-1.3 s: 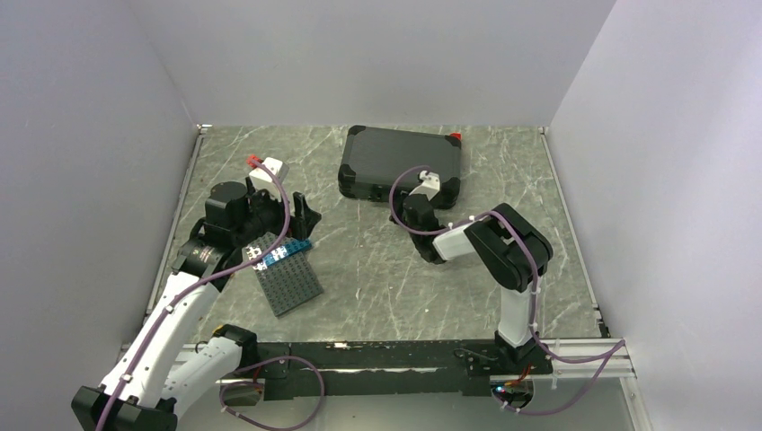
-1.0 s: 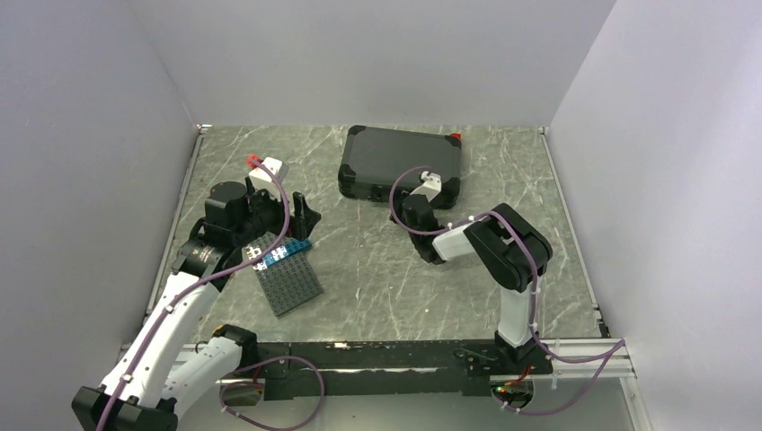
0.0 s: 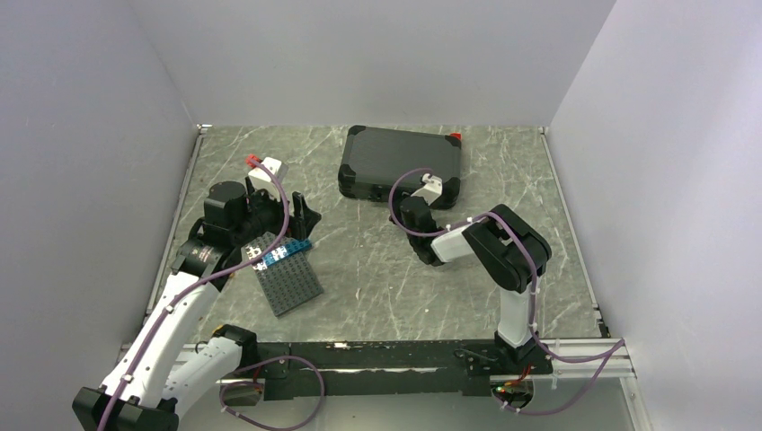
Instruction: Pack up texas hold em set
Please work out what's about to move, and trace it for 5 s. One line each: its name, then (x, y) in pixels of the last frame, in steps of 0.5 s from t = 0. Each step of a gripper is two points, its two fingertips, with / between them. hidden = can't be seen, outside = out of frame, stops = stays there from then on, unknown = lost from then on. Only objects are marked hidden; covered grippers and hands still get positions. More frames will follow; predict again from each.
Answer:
robot's left gripper: (290, 202)/(319, 215) (289, 202)/(319, 214) (289, 202)/(319, 214) (289, 202)/(319, 214) (289, 202)/(319, 214) (288, 201)/(318, 214) (288, 201)/(318, 214) (285, 202)/(315, 214) (275, 202)/(306, 210) (251, 203)/(287, 205) (239, 204)/(276, 205)
robot's right gripper: (395, 203)/(395, 203) (395, 204)/(395, 204) (394, 204)/(394, 204) (394, 204)/(394, 204) (394, 204)/(394, 204) (395, 205)/(395, 205) (397, 209)/(397, 209) (409, 210)/(411, 211) (403, 216)/(427, 219) (472, 191)/(495, 200) (507, 185)/(534, 196)

